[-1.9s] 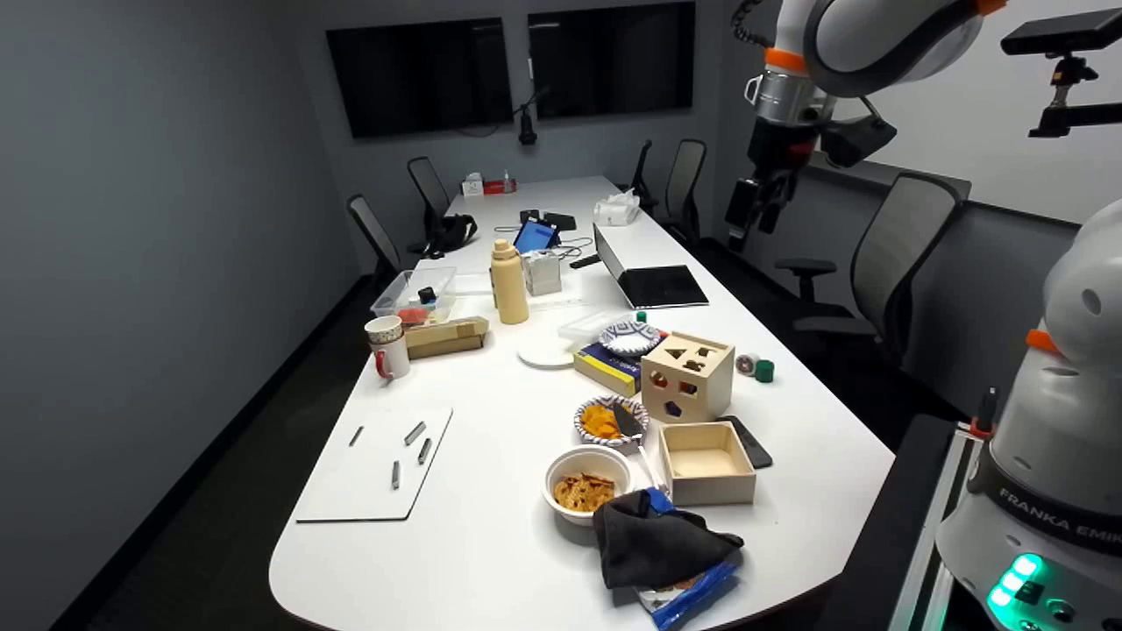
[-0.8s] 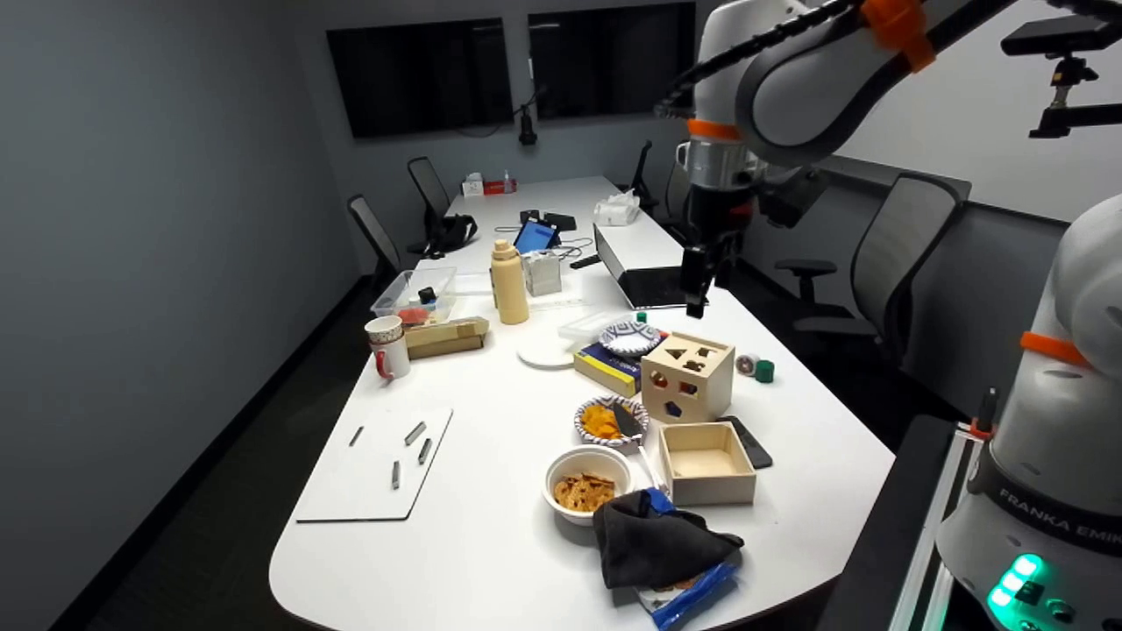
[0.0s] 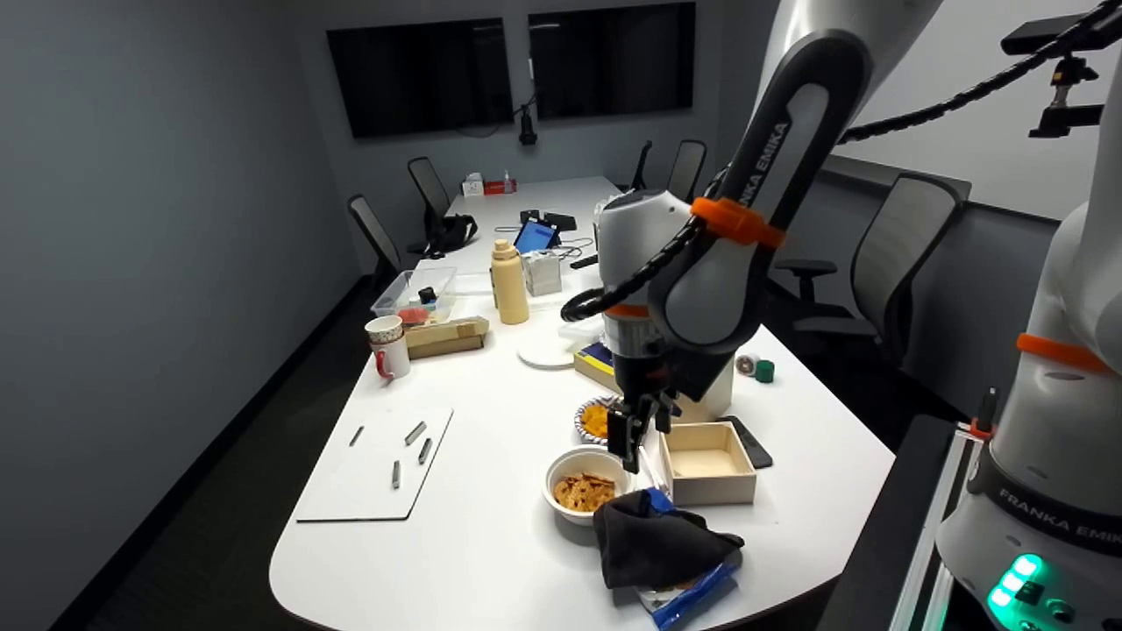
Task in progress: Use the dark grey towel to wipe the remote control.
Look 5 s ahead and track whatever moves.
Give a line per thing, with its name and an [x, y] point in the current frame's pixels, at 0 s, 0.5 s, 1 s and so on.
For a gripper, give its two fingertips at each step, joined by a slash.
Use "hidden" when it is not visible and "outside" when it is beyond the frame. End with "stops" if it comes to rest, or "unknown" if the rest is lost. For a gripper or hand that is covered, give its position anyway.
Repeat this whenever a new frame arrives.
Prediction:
dark grey towel: [659, 542] [659, 542] [659, 544] [656, 550] [649, 544] [639, 509] [692, 456] [742, 420] [755, 384] [780, 370] [774, 379]
blue pretzel bag: [666, 561] [666, 561] [665, 562] [660, 565] [653, 567] [642, 569] stops
gripper: [661, 432]/[633, 469] [652, 490]/[620, 526] [655, 514]/[622, 551] [643, 538]/[626, 557] [628, 546]/[625, 549] [619, 497]/[615, 500] [669, 420]/[665, 423] [729, 392]/[725, 394] [746, 355]/[741, 356] [776, 341]/[772, 341] [770, 353]/[766, 353]

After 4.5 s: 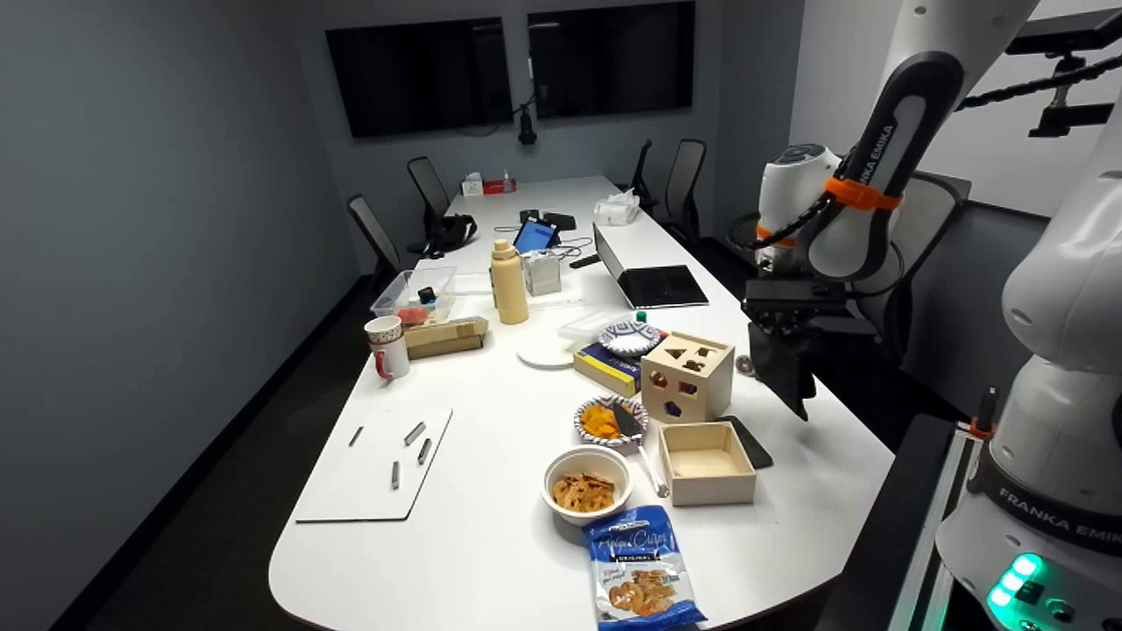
dark grey towel: [782, 370] [774, 380] [773, 396] [773, 412] [782, 418] [792, 420] [790, 425] [783, 426] [775, 412] [786, 422] [796, 432]
gripper: [776, 342]/[772, 342] [770, 353]/[766, 353] [773, 396]/[769, 395] [767, 398]/[763, 397] [767, 394]/[763, 393] [788, 404]/[784, 403] [787, 418]/[783, 418] [777, 417]/[773, 416] [771, 403]/[767, 402] [792, 403]/[788, 402] [796, 421]/[792, 421]

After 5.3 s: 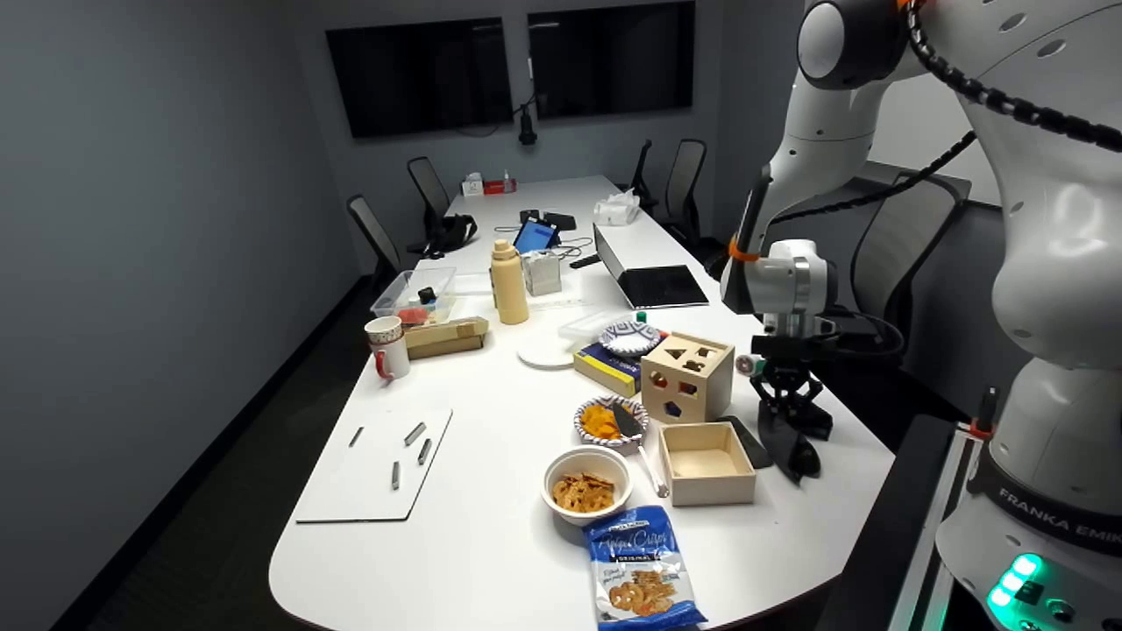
dark grey towel: [792, 436] [774, 420] [770, 407] [788, 413] [795, 425] [780, 429] [775, 425] [772, 409] [765, 413] [747, 436] [723, 461]
black remote control: [743, 442] [747, 440] [754, 436] [769, 442] [780, 458] [773, 466] [768, 461] [770, 450] stops
gripper: [785, 426]/[781, 425] [765, 413]/[761, 412] [765, 400]/[762, 398] [787, 404]/[783, 403] [794, 420]/[790, 420] [772, 423]/[768, 422] [767, 415]/[763, 414] [773, 387]/[769, 386] [753, 379]/[749, 379] [735, 399]/[731, 399] [697, 421]/[693, 422]

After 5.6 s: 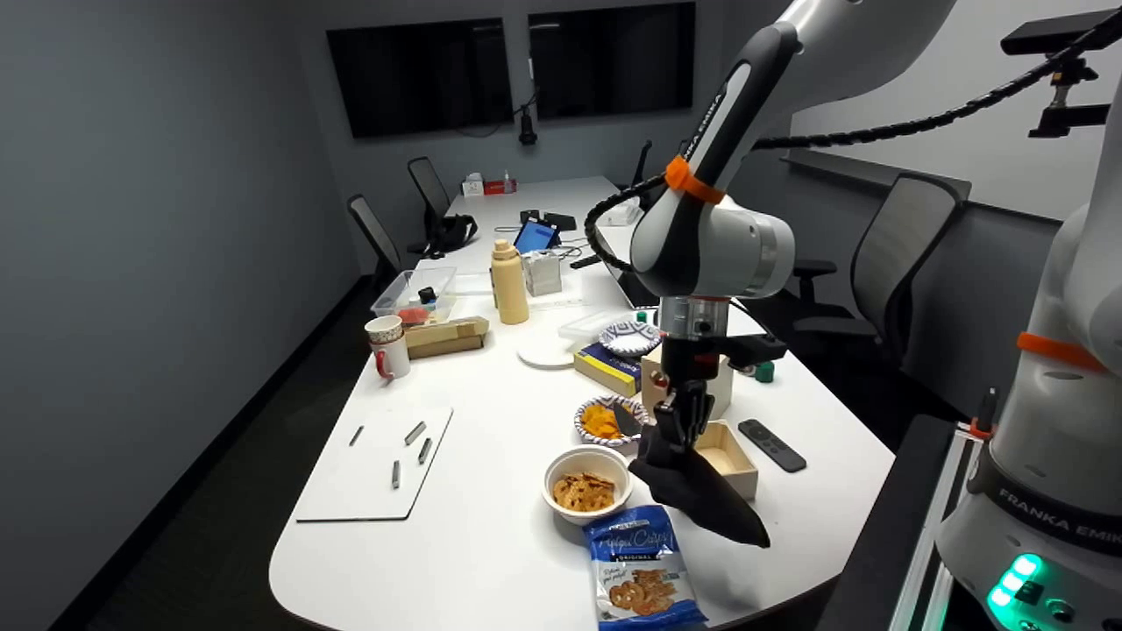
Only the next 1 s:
dark grey towel: [694, 491] [686, 505] [671, 532]
gripper: [683, 467]/[681, 469] [677, 484]/[675, 485] [669, 505]/[665, 509]

